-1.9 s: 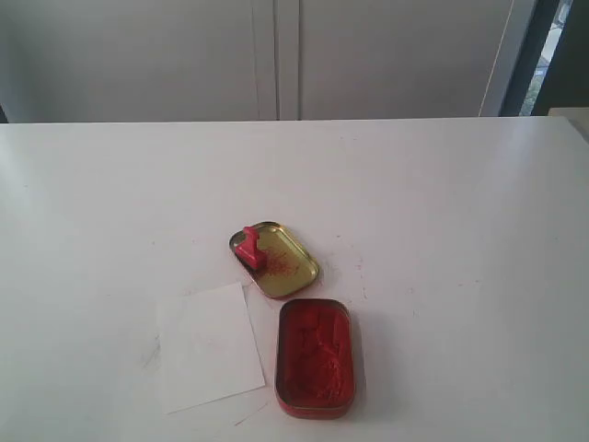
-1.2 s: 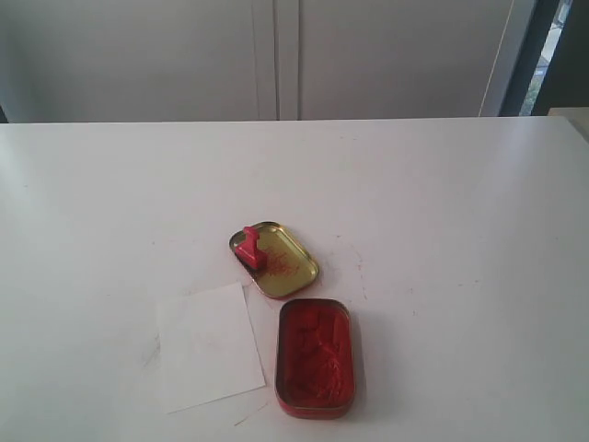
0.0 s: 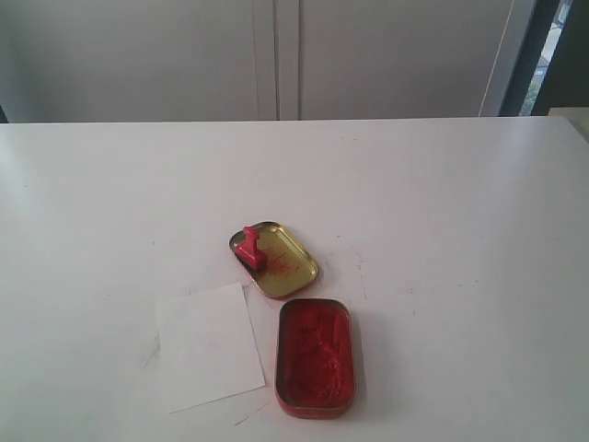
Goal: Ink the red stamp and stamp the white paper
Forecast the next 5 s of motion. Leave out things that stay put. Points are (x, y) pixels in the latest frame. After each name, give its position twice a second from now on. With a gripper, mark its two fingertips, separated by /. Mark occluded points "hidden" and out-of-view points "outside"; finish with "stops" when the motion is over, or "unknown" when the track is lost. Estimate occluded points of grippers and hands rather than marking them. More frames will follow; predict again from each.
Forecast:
robot's right gripper: outside outside outside outside (573, 151)/(573, 151) (458, 148)/(458, 148) (371, 158)/(371, 158) (308, 171)/(309, 171) (267, 211)/(267, 211) (242, 220)/(259, 212) (237, 238)/(258, 227)

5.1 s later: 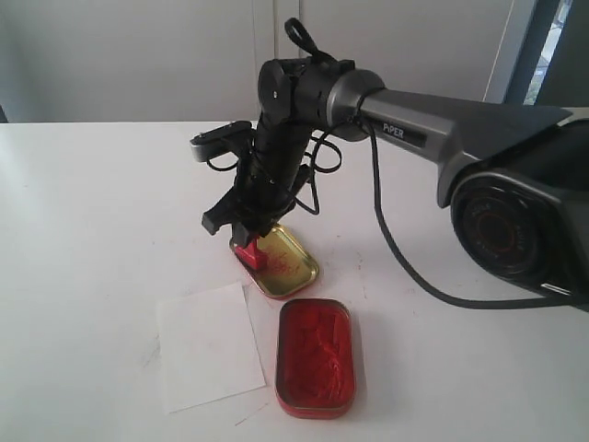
red stamp: (250, 250) (250, 250) (252, 250) (251, 250) (250, 249) (261, 218) (288, 226) (295, 270) (309, 312) (317, 333) (320, 357)
robot's right gripper: (239, 245)/(259, 234) (242, 259)/(262, 248) (242, 259)/(262, 247) (241, 253)/(261, 242) (248, 250)/(255, 246) (254, 214)/(262, 210) (282, 220)/(291, 216) (302, 269)/(311, 264) (306, 317)/(315, 310) (315, 334)/(324, 327) (316, 356)/(326, 350)

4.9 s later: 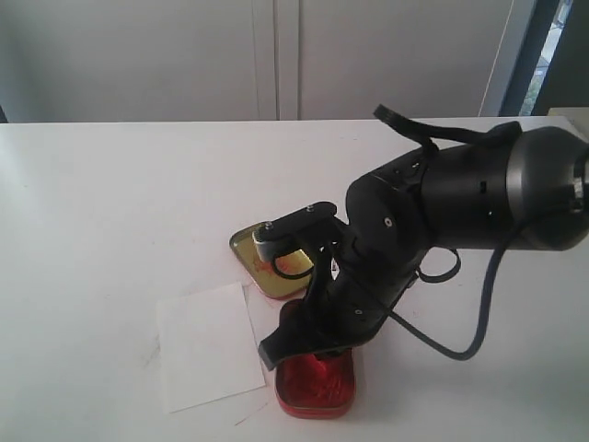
red stamp: (320, 355) (320, 367) (318, 372) (317, 373) (317, 373) (316, 373) (314, 373) (314, 373) (317, 377) (323, 382) (329, 388)
red ink pad tin: (315, 358) (315, 358) (315, 358) (315, 358) (315, 358) (315, 358) (313, 356) (313, 356) (317, 360) (322, 365) (328, 370)
robot's right gripper: (317, 353)/(326, 347) (320, 368)/(330, 363) (316, 367)/(326, 361) (314, 372)/(324, 367) (315, 377)/(325, 372) (310, 364)/(320, 359) (316, 369)/(326, 365) (319, 373)/(329, 368) (319, 374)/(328, 369) (324, 377)/(334, 373) (326, 379)/(336, 375)

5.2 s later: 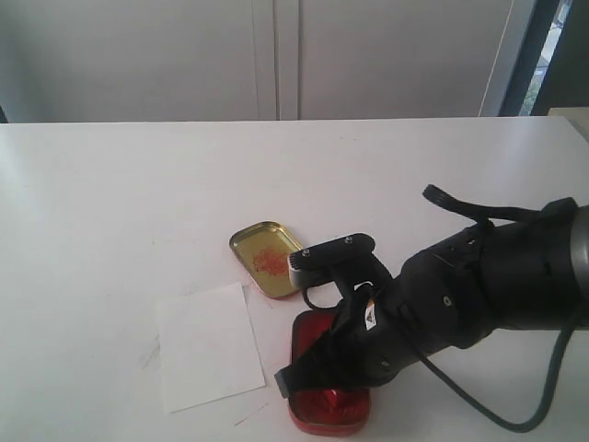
red stamp: (330, 389) (320, 372) (320, 372) (319, 369) (318, 364) (316, 359) (317, 359) (321, 365) (321, 356) (315, 339) (315, 354)
red ink pad tin: (329, 372) (319, 355) (319, 355) (318, 353) (316, 347) (314, 342) (315, 342) (321, 349) (323, 346) (320, 327) (318, 342)
robot's right gripper: (325, 377)/(335, 373) (315, 359)/(325, 355) (315, 360)/(325, 355) (315, 357)/(325, 353) (313, 351)/(324, 346) (313, 354)/(323, 349) (313, 353)/(323, 349) (314, 352)/(324, 348) (315, 346)/(326, 344) (312, 333)/(323, 331) (312, 350)/(322, 347)

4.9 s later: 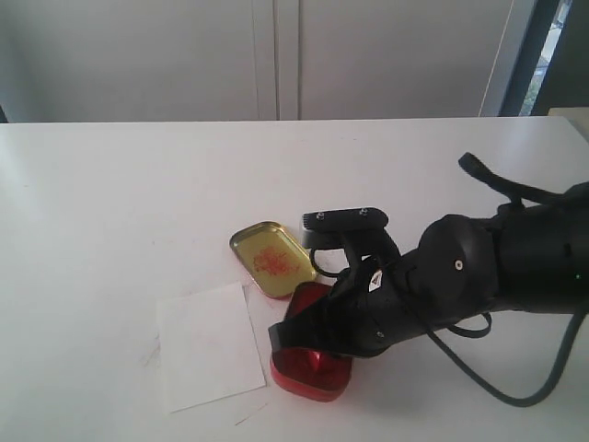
red stamp: (315, 354) (316, 357) (319, 350) (313, 347) (314, 352) (283, 308) (262, 254) (226, 266) (210, 318) (208, 331) (208, 336)
red ink pad tin: (318, 342) (318, 344) (320, 337) (318, 359) stops
robot's right gripper: (311, 342)/(321, 340) (311, 346)/(322, 343) (309, 334)/(320, 331) (312, 335)/(322, 332) (312, 339)/(323, 336) (280, 300)/(291, 297) (253, 244)/(264, 241) (218, 261)/(228, 256) (193, 316)/(203, 309) (196, 332)/(205, 324) (194, 330)/(203, 323)

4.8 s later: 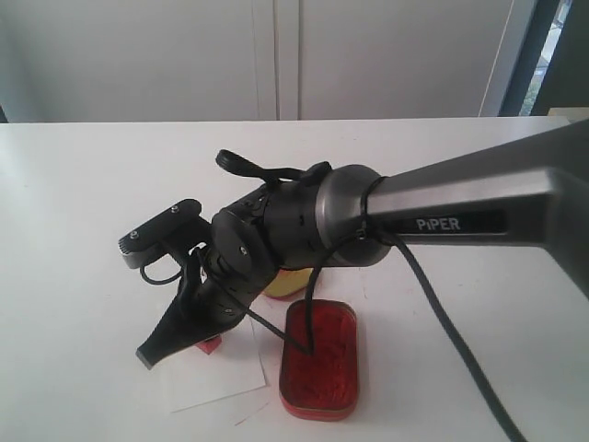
white paper: (210, 347) (210, 347) (209, 346) (208, 346) (208, 345) (208, 345) (208, 345) (208, 345) (211, 351) (213, 356) (215, 360)
robot's right gripper: (194, 330)/(203, 322) (198, 332)/(207, 325) (200, 334)/(209, 327) (205, 344)/(214, 338) (205, 350)/(214, 344) (205, 352)/(214, 345) (205, 352)/(214, 346) (204, 352)/(213, 346) (202, 347)/(211, 341) (203, 345)/(213, 339) (193, 323)/(203, 317)

